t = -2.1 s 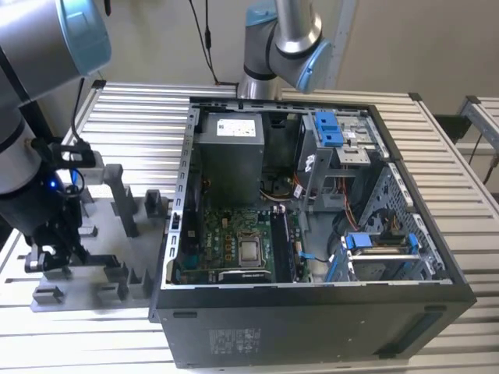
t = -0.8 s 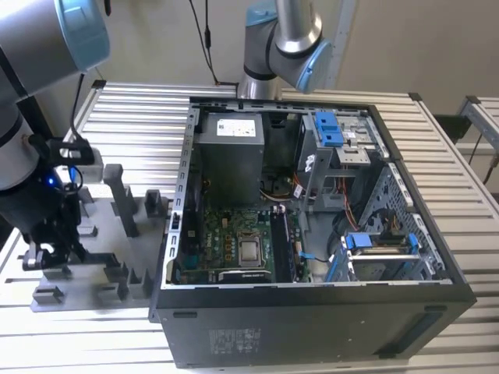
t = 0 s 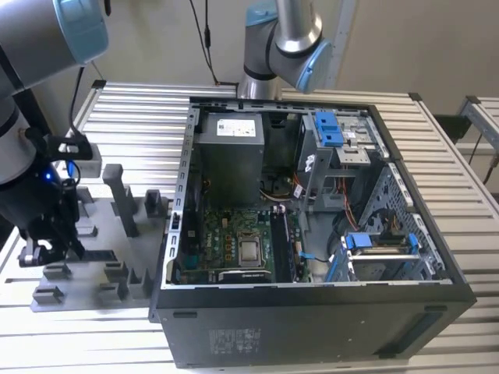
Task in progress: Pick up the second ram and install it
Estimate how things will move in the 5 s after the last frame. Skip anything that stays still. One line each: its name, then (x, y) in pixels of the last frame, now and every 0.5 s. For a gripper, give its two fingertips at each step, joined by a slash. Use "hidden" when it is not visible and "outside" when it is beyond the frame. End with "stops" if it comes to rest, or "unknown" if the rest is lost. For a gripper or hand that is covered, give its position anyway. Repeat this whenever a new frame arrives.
RAM stick: (80, 256) (80, 254) (79, 253) (78, 252) (77, 251) (77, 250) (76, 248) (74, 246) (73, 244) (71, 241) (70, 239)
black two-finger gripper: (77, 257)/(80, 253) (76, 256)/(80, 252) (76, 255)/(79, 251) (75, 253)/(78, 250) (74, 252)/(77, 248) (73, 251)/(77, 247) (72, 250)/(76, 246) (71, 248)/(75, 244) (70, 245)/(74, 241) (68, 243)/(72, 239) (67, 241)/(71, 237)

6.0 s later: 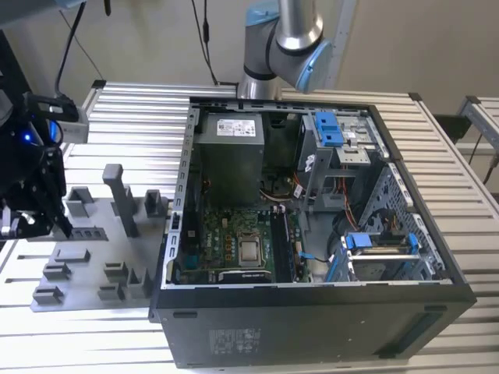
RAM stick: (67, 235) (65, 231) (63, 229) (62, 227) (60, 225) (59, 223) (57, 221) (56, 218) (54, 215) (51, 210) (48, 204)
black two-finger gripper: (64, 236)/(69, 232) (62, 233)/(66, 229) (60, 231)/(65, 227) (59, 229)/(64, 225) (57, 227)/(63, 223) (56, 224)/(61, 220) (54, 222)/(60, 218) (53, 220)/(58, 216) (51, 217)/(56, 213) (48, 212)/(53, 208) (44, 206)/(50, 202)

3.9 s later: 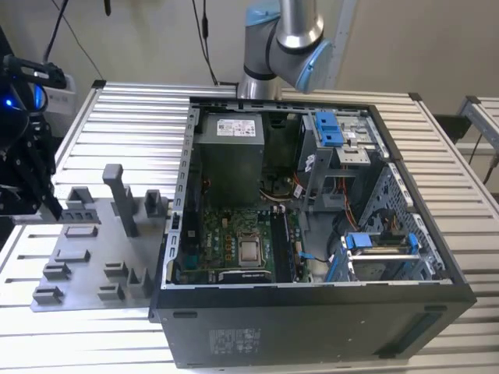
RAM stick: (55, 217) (51, 211) (48, 205) (45, 200) (40, 193) (35, 186) (31, 179) (29, 176) (28, 175) (30, 173) (32, 172)
black two-finger gripper: (51, 218)/(57, 214) (48, 213)/(54, 209) (45, 207)/(51, 203) (42, 202)/(47, 197) (37, 195)/(43, 190) (32, 188)/(38, 183) (28, 181)/(34, 177) (26, 179)/(32, 174) (25, 177)/(31, 172) (27, 176)/(34, 171) (30, 175)/(36, 170)

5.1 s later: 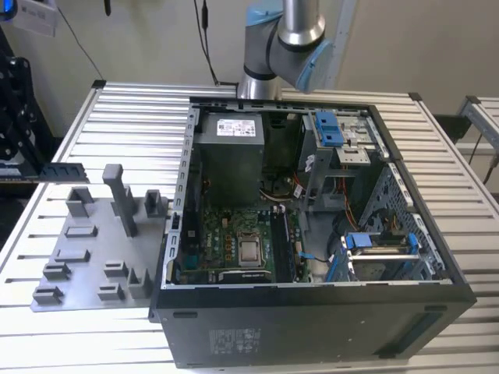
RAM stick: (33, 172) (32, 168) (32, 164) (31, 160) (32, 157) (39, 157) (47, 157) (55, 157) (63, 157) (71, 157) (79, 157)
black two-finger gripper: (30, 175)/(37, 170) (30, 171)/(36, 166) (30, 167)/(36, 162) (29, 163)/(35, 158) (30, 160)/(36, 155) (37, 160)/(44, 155) (45, 160)/(52, 155) (54, 160)/(60, 155) (62, 160)/(68, 155) (70, 160)/(76, 155) (78, 160)/(83, 155)

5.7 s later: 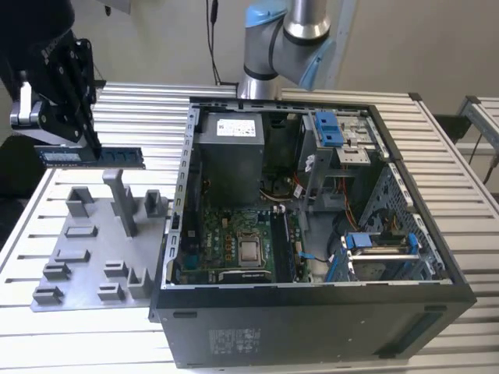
RAM stick: (90, 157) (100, 157) (110, 157) (120, 157) (126, 157) (131, 157) (133, 157) (134, 157) (137, 157) (141, 157) (146, 157)
black two-finger gripper: (89, 161)/(94, 155) (99, 161)/(104, 155) (109, 161)/(115, 155) (119, 161)/(125, 155) (126, 161)/(131, 155) (131, 161)/(136, 155) (133, 161)/(137, 155) (134, 161)/(139, 155) (137, 161)/(142, 155) (142, 161)/(146, 155) (146, 161)/(150, 155)

